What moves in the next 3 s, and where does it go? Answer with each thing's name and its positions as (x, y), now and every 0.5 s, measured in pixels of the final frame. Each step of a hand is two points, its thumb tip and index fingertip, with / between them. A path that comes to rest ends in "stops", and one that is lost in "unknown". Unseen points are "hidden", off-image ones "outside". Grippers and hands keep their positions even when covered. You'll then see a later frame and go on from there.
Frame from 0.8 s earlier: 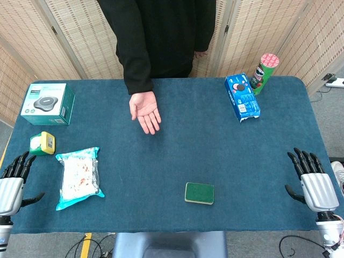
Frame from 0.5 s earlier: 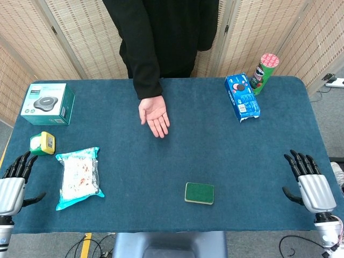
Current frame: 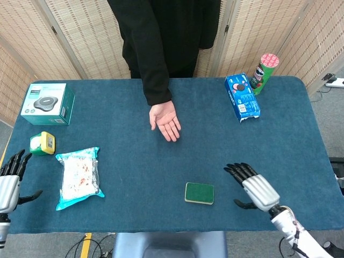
left robot hand: (42, 191)/(31, 154) (38, 190)/(25, 153) (32, 194)/(18, 157) (27, 198)/(11, 160) (24, 199)/(8, 162) (39, 199)/(31, 162) (42, 198)/(36, 162)
right robot hand: (234, 200)/(224, 168) (206, 207)/(192, 178) (205, 202)/(192, 181) (208, 197)/(196, 179) (233, 191)/(223, 161) (273, 200)/(269, 168) (279, 195)/(278, 163)
human hand: (153, 130)/(169, 141) (152, 132)/(170, 143) (151, 133)/(169, 144) (149, 133)/(168, 144) (144, 131)/(164, 144) (133, 127)/(153, 141) (126, 124)/(146, 138)

